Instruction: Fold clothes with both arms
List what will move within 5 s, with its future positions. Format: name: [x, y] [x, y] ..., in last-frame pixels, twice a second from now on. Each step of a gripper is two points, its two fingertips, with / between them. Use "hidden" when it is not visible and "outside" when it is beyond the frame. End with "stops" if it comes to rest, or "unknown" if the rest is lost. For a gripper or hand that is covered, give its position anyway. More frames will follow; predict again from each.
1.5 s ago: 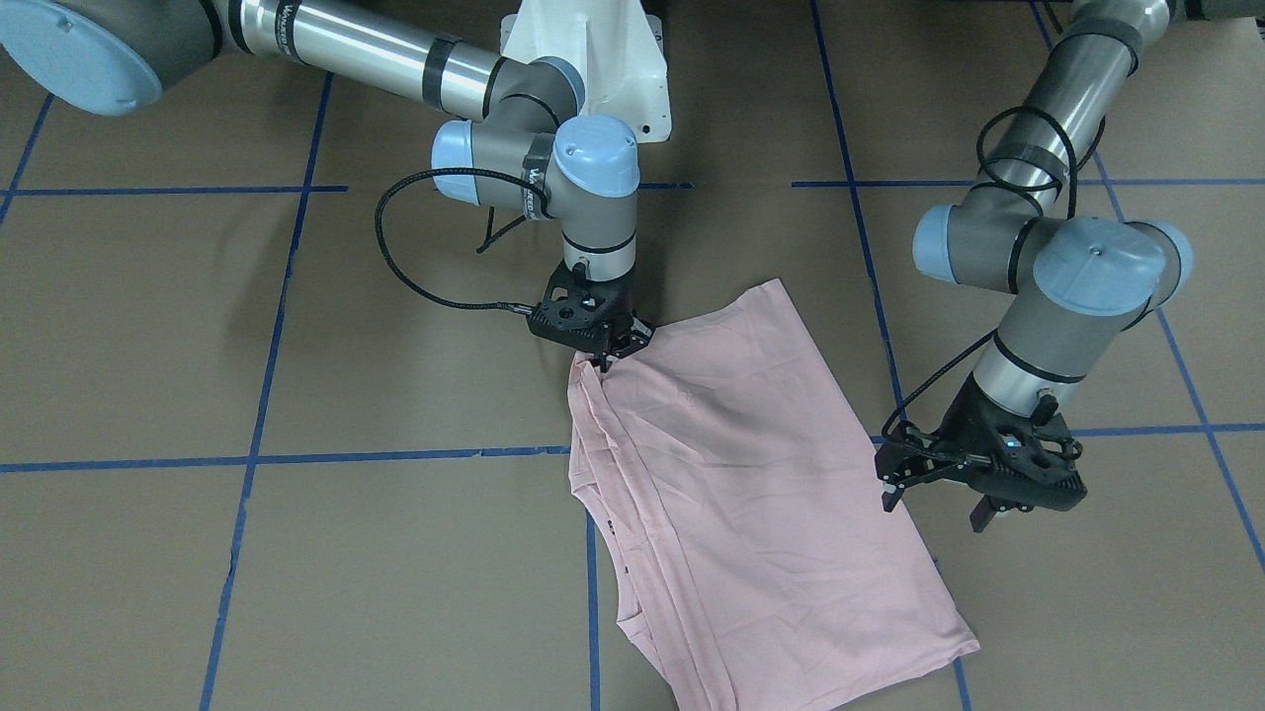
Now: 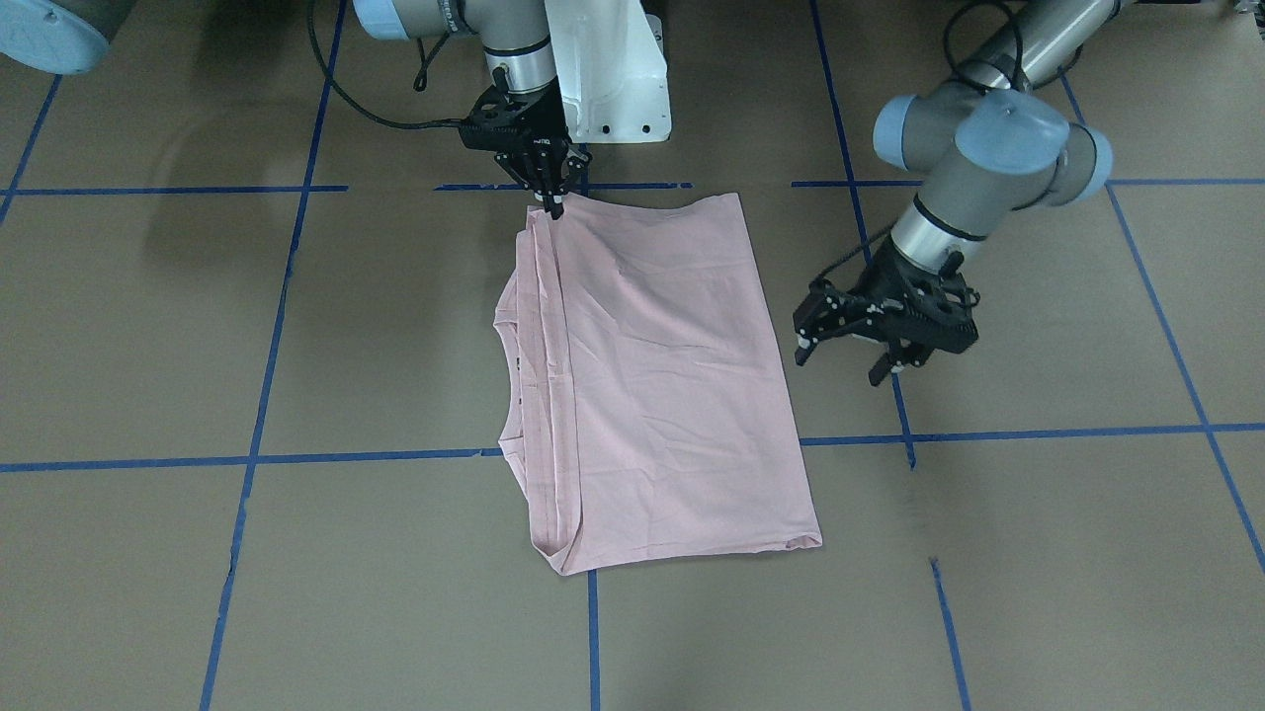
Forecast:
pink shirt: [654, 381] [654, 381] [654, 381] [654, 381] [654, 381] [654, 381] [651, 377] [642, 343] [629, 298] [617, 254] [623, 281]
robot's left gripper: [869, 385]/[801, 365] [813, 247]/[757, 236] [748, 207]/[717, 209] [741, 203]/[712, 206] [740, 201]/[712, 204] [728, 203]/[720, 203] [723, 199]/[722, 199] [711, 115]/[710, 114] [695, 27]/[694, 27] [700, 88]/[698, 88] [716, 157]/[715, 157]
robot's right gripper: [557, 217]/[556, 217] [558, 216]/[556, 216] [558, 216]/[556, 216] [558, 216]/[557, 216] [557, 216]/[556, 216] [556, 217]/[555, 217] [553, 217]/[552, 217] [526, 148]/[525, 148] [506, 98]/[504, 98] [511, 148]/[510, 148] [527, 217]/[526, 217]

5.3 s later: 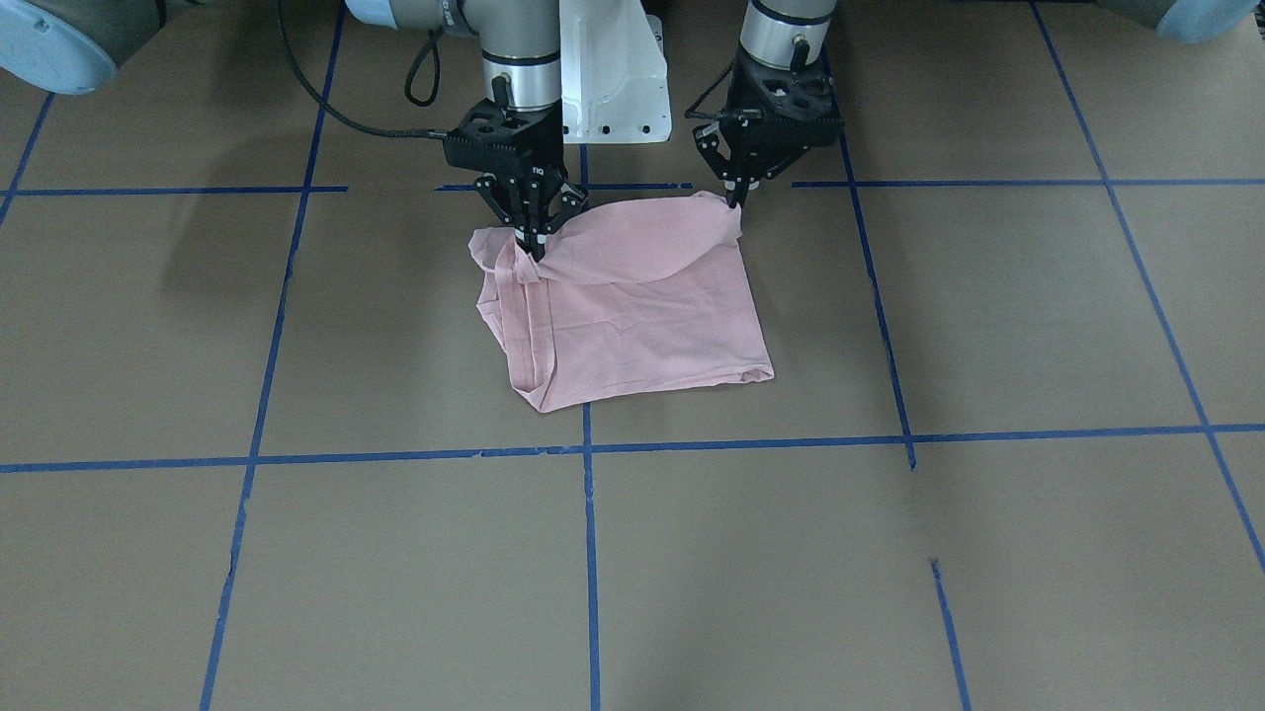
pink shirt: [627, 300] [627, 310] [627, 319] stops
robot's left gripper: [734, 206]/[733, 206] [818, 360]/[789, 360] [885, 414]/[807, 406] [883, 398]/[804, 385] [1001, 346]/[917, 321] outside/[1202, 301] outside outside outside stops
robot's right gripper: [538, 262]/[536, 261] [557, 411]/[539, 407] [563, 463]/[490, 454] [535, 469]/[456, 463] [358, 441]/[267, 449] [4, 407]/outside outside outside outside outside outside

